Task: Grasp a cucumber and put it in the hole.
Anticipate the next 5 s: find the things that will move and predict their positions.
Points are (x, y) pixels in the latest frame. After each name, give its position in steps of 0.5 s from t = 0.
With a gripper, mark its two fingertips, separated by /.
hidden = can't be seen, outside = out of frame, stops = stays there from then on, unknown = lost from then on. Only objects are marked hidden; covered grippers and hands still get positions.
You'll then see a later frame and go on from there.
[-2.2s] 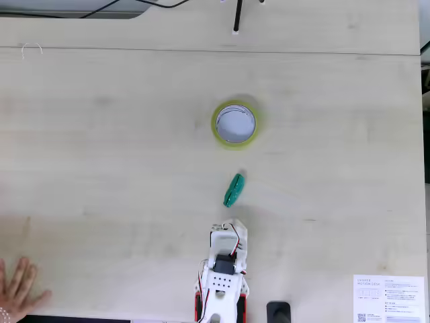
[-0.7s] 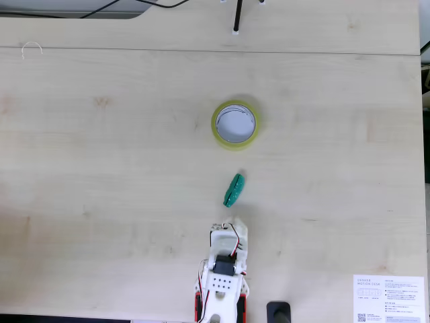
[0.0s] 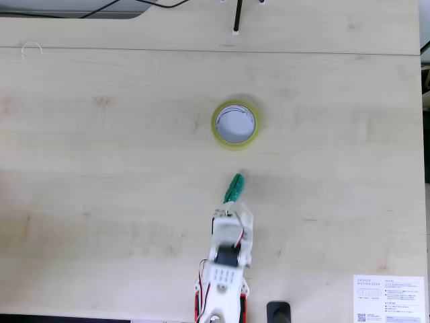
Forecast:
green toy cucumber: (234, 190) (234, 190) (234, 190) (233, 189) (233, 187) (234, 186) (234, 186) (234, 186) (234, 186) (237, 167) (240, 144)
gripper: (241, 207)/(239, 206) (237, 191)/(224, 189) (236, 197)/(215, 193) (237, 194)/(216, 190) (237, 188)/(219, 184) (241, 187)/(227, 184) (241, 187)/(232, 184) (242, 183)/(235, 181) (242, 184)/(235, 182) (245, 167)/(237, 165) (247, 141)/(239, 140)

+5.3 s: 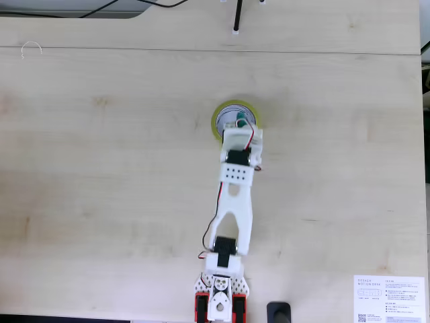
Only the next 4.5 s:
green toy cucumber: (241, 129) (236, 123) (230, 117) (236, 123) stops
gripper: (248, 130)/(241, 129) (244, 125)/(237, 124) (242, 122)/(212, 117) (242, 125)/(213, 119) (240, 148)/(226, 145) (236, 184)/(230, 183) (233, 215)/(233, 215) (232, 223)/(232, 223) (232, 227)/(232, 227) (232, 227)/(232, 227)

